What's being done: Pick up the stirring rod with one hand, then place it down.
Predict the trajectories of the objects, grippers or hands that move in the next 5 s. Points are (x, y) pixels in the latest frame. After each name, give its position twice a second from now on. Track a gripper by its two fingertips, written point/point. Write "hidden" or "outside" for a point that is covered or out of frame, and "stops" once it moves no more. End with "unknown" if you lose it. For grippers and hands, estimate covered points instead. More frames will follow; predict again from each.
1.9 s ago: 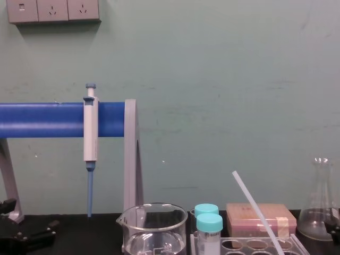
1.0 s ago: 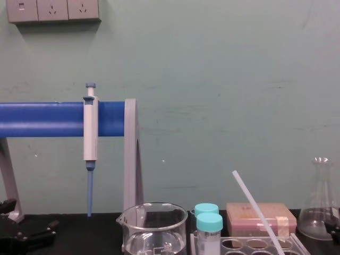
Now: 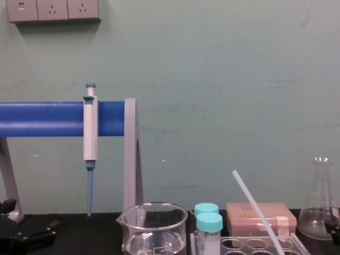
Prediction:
right black gripper: (326, 224)/(339, 202) (326, 224)/(339, 202) (316, 217)/(339, 193) (287, 207)/(316, 181) (259, 198)/(292, 169) (248, 196)/(277, 173) (239, 199)/(266, 180) (235, 208)/(260, 190) (234, 210)/(259, 192) (237, 207)/(254, 194) (241, 204)/(252, 196)

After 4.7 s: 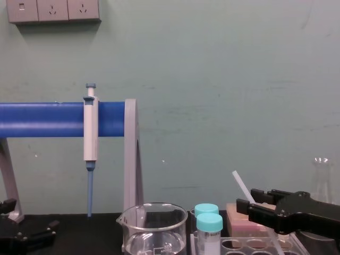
white stirring rod: (266, 227) (268, 226) (270, 220) (269, 192) (269, 164) (282, 166) (295, 169) (303, 171) stops
right black gripper: (239, 205)/(252, 194) (243, 203)/(252, 197) (247, 195)/(253, 192) (248, 162)/(253, 159) (248, 129)/(254, 126) (263, 132)/(270, 129) (278, 136)/(286, 132) (286, 138)/(295, 133) stops

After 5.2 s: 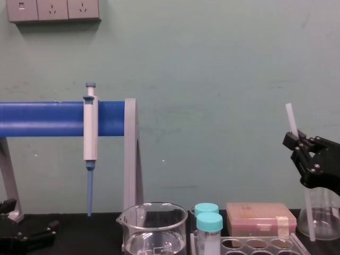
white stirring rod: (303, 171) (303, 171) (303, 171) (303, 171) (299, 170) (283, 170) (276, 172) (274, 179) (271, 191) (270, 202) (270, 207)
right black gripper: (286, 138)/(295, 134) (286, 138)/(295, 134) (286, 138)/(295, 134) (286, 138)/(295, 134) (281, 137)/(290, 133) (265, 135)/(274, 131) (257, 137)/(266, 133) (254, 145)/(263, 140) (252, 157)/(260, 152) (250, 169)/(258, 165) (249, 175)/(257, 171)

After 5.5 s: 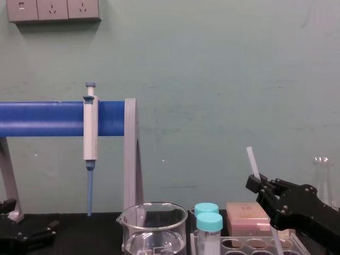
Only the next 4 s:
white stirring rod: (270, 213) (271, 213) (267, 226) stops
right black gripper: (249, 181)/(256, 177) (249, 181)/(257, 177) (241, 182)/(257, 172) (236, 186)/(262, 170) (244, 170)/(278, 153) (282, 167)/(319, 149) (304, 177)/(339, 158) (306, 185)/(339, 166) (307, 193)/(339, 173)

